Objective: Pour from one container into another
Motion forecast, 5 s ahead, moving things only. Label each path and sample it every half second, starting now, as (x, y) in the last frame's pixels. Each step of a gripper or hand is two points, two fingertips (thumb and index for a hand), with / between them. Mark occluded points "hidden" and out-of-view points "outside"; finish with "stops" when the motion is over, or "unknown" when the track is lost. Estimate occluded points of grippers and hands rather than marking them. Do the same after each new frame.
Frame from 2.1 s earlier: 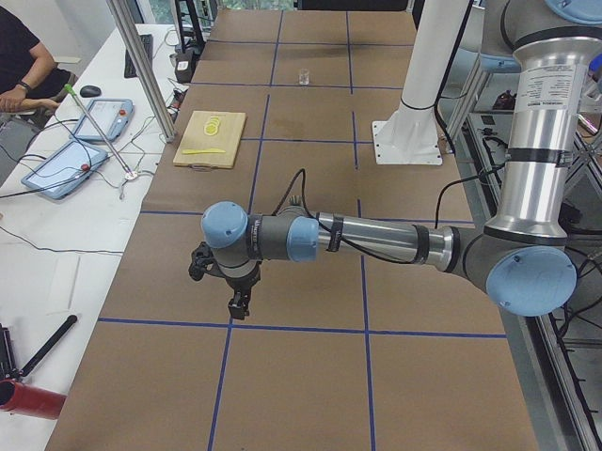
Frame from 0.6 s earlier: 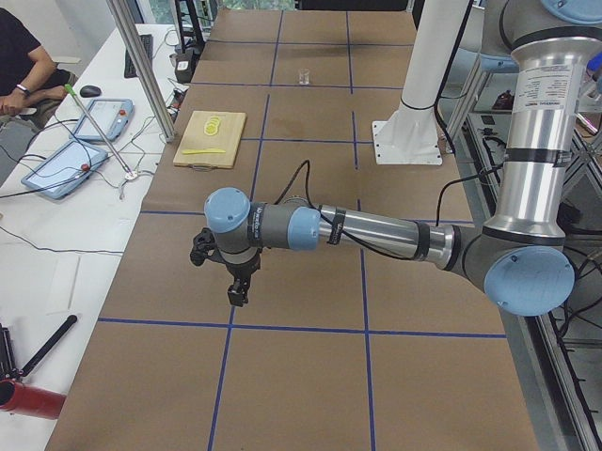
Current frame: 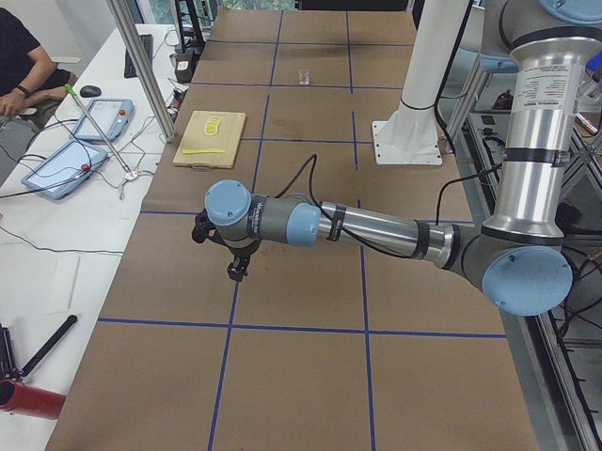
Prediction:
robot's left gripper: (244, 273)/(257, 243) (240, 245)/(257, 218) (245, 226)/(262, 204) (265, 213)/(279, 192) (281, 205)/(290, 183) (287, 204)/(295, 183) (299, 211)/(305, 191) (303, 220)/(307, 200) (299, 221)/(302, 202) (297, 220)/(299, 203) (295, 222)/(297, 206)

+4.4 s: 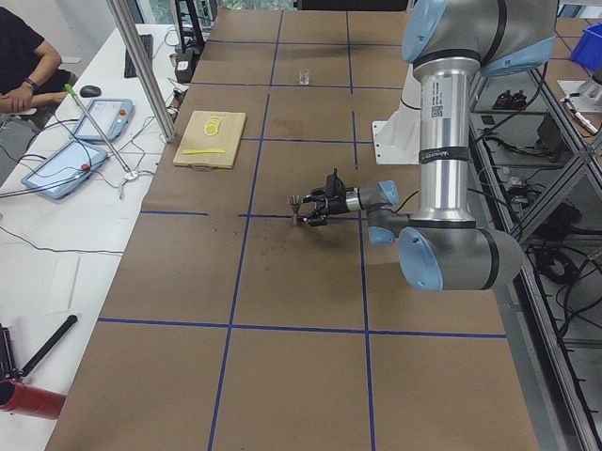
metal jigger: (295, 210) (295, 210) (295, 210) (295, 210) (295, 210) (295, 210) (294, 202) (293, 182) (292, 161) (291, 154) (291, 150)
robot's left gripper: (297, 219)/(300, 202) (295, 222)/(297, 205) (293, 224)/(295, 208) (291, 222)/(293, 208) (289, 219)/(291, 210) (289, 216)/(289, 212) (288, 212)/(289, 207) (285, 184)/(287, 180) (286, 164)/(287, 160) (285, 154)/(287, 150) (285, 153)/(287, 149)
robot's right gripper: (296, 10)/(297, 3) (295, 9)/(297, 3) (295, 9)/(296, 3) (295, 9)/(296, 3) (295, 9)/(296, 3) (295, 9)/(296, 3) (293, 7)/(294, 1) (293, 7)/(293, 1) (295, 14)/(292, 9) (297, 38)/(295, 34) (304, 66)/(303, 60)

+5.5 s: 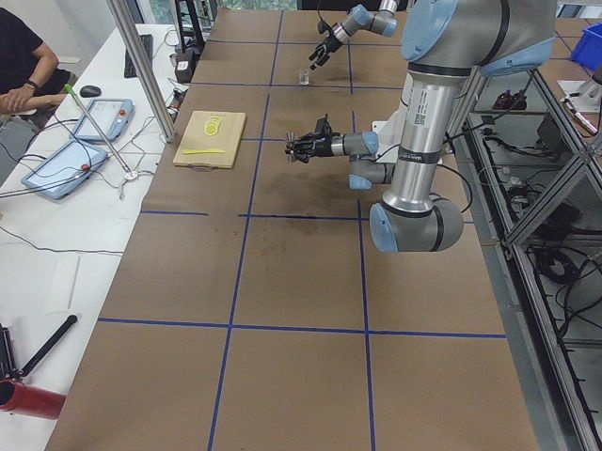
human hand on the right: (8, 97)/(6, 106) (8, 97)/(6, 106) (8, 97)/(6, 106) (8, 97)/(6, 106) (4, 73)/(2, 81) (14, 66)/(13, 73) (39, 79)/(41, 87) (59, 90)/(63, 98) outside outside outside
robot's right gripper: (310, 70)/(309, 61) (310, 74)/(310, 65) (306, 81)/(307, 71) (305, 86)/(306, 75) (305, 86)/(306, 76) (304, 86)/(305, 76) (303, 85)/(304, 76) stops

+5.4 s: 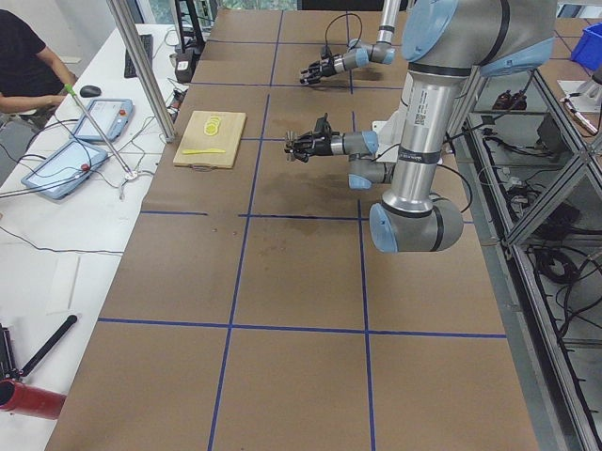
metal jigger: (291, 146) (291, 144) (292, 141) (294, 135) (296, 127) (298, 119) stops
robot's left gripper: (285, 151)/(286, 147) (285, 150)/(286, 146) (286, 148)/(287, 144) (288, 135)/(289, 132) (291, 128)/(294, 125) (293, 124)/(295, 121) (296, 119)/(299, 116) stops

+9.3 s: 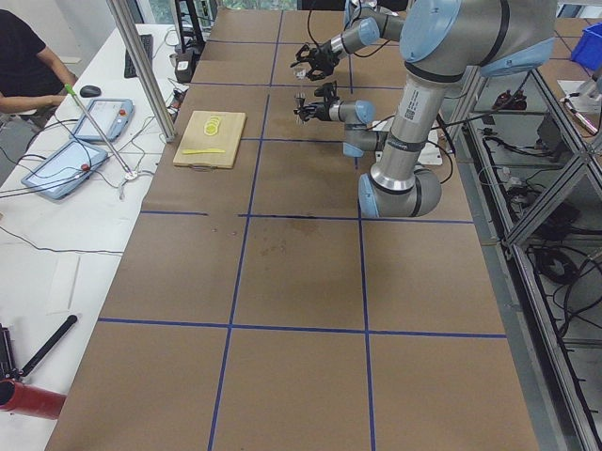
metal jigger: (300, 109) (300, 107) (299, 107) (296, 110) (295, 132) (294, 166) (292, 197) (293, 206) (296, 210) (299, 210) (301, 211)
robot's left gripper: (295, 112)/(298, 110) (295, 111)/(298, 109) (294, 108)/(297, 105) (291, 110)/(294, 108) (288, 130)/(291, 127) (287, 171)/(290, 167) (286, 205)/(288, 200) (287, 211)/(288, 206) (291, 214)/(292, 210) (294, 215)/(296, 210) (296, 216)/(297, 211)

